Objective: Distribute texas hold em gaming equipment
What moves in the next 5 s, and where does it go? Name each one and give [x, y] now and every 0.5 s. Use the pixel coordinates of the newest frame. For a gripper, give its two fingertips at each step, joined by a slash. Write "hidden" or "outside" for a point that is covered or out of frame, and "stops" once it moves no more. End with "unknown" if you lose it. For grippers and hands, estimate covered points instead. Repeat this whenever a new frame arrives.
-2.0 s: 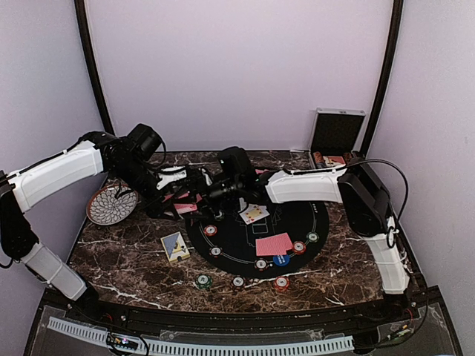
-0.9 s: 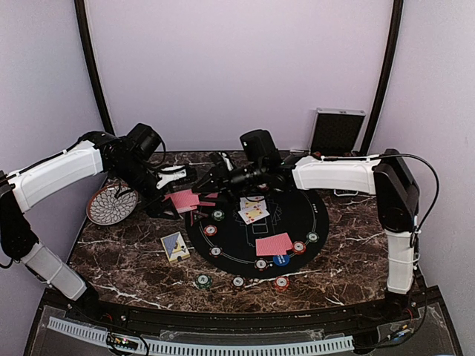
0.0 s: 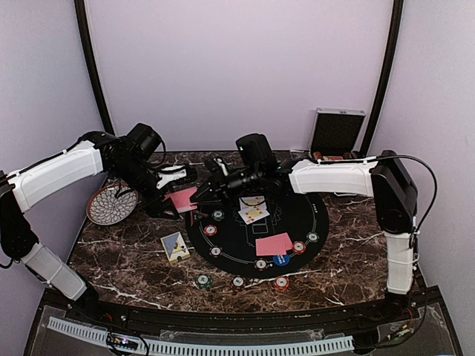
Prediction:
playing card with black pips: [184, 198] [195, 196] [246, 186] [275, 184] [270, 196] [265, 209] [262, 217] stops
right gripper: [191, 198]/[194, 202] [207, 195]/[208, 198] [251, 185]/[253, 187] [275, 183]/[280, 183] [264, 198]/[272, 198] [252, 214]/[265, 212] [245, 216]/[262, 214] [230, 196]/[249, 201] [196, 192]/[212, 206] [184, 199]/[194, 216] [174, 199]/[184, 216]

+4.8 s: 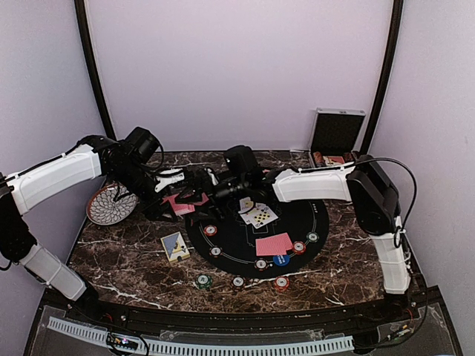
red-backed playing card: [179, 202] [179, 202] [180, 203] [183, 202] [184, 201] [185, 200] [202, 191] [236, 198] [272, 207] [281, 211] [281, 211]
right gripper: [176, 199]/[186, 216] [171, 200]/[180, 217] [179, 201]/[186, 216] [186, 199]/[195, 210] [191, 197]/[196, 202] [193, 200]/[196, 203] [214, 189]/[216, 192] [247, 196]/[249, 199] [281, 205]/[283, 207] [289, 209]/[294, 213] [263, 188]/[272, 197]

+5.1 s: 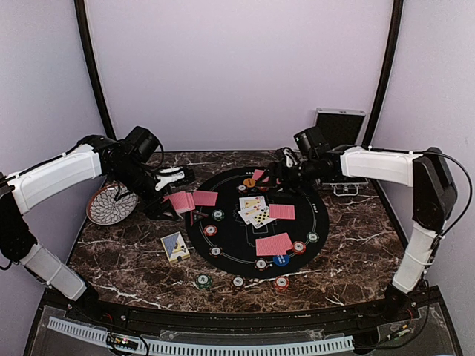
red-backed playing card: [178, 201] [178, 201] [178, 201] [178, 201] [180, 200] [181, 200] [183, 200] [183, 199] [183, 198] [184, 196] [187, 194]
right gripper: [256, 182]/[266, 193] [211, 190]/[224, 202] [184, 195]/[194, 211] [173, 200]/[182, 215] [177, 201]/[185, 214] [182, 201]/[193, 211] [188, 196]/[197, 206] [190, 194]/[195, 200] [191, 196]/[195, 200] [194, 192]/[197, 195] [198, 190]/[201, 193]

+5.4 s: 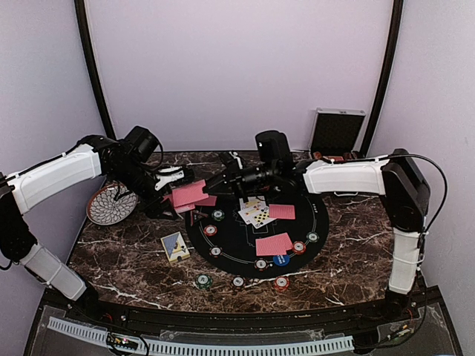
red-backed card deck: [180, 202] [177, 201] [177, 201] [177, 201] [176, 201] [171, 202] [164, 207] [152, 222] [147, 242] [151, 249] [156, 249]
red-backed playing card: [190, 193] [207, 191] [255, 189] [272, 202] [286, 213] stops
left gripper: [169, 198]/[177, 217] [168, 197]/[176, 216] [167, 197]/[175, 216] [167, 197]/[175, 215] [166, 197]/[174, 215] [163, 198]/[169, 215] [158, 204]/[163, 219] [145, 220]/[150, 235] [139, 239]/[143, 253] [143, 247]/[147, 260] [148, 247]/[152, 261]
right gripper: [203, 188]/[205, 191] [220, 186]/[221, 189] [266, 185]/[268, 188] [283, 200]/[285, 202] [297, 210]/[300, 213] [300, 198]/[307, 205] [302, 191]/[312, 200] [300, 189]/[312, 199] stops

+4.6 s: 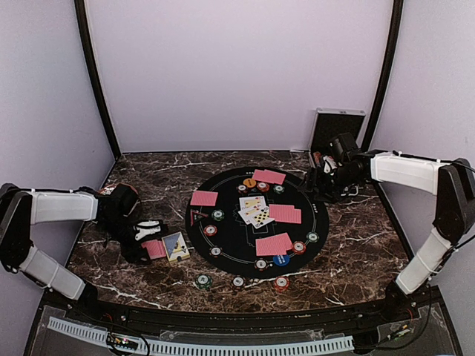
left gripper: [145, 247]/[148, 260] [150, 247]/[154, 261] [150, 241]/[155, 256] [151, 236]/[156, 250] [136, 195]/[139, 210] [128, 189]/[125, 208] [130, 197]/[126, 215] [132, 195]/[129, 213] [134, 193]/[131, 213] stops
right gripper: [300, 186]/[312, 197] [300, 185]/[312, 196] [300, 183]/[314, 194] [300, 182]/[315, 192] [326, 176]/[335, 190] [351, 182]/[353, 199] [362, 188]/[363, 204] [365, 192]/[366, 207] stops

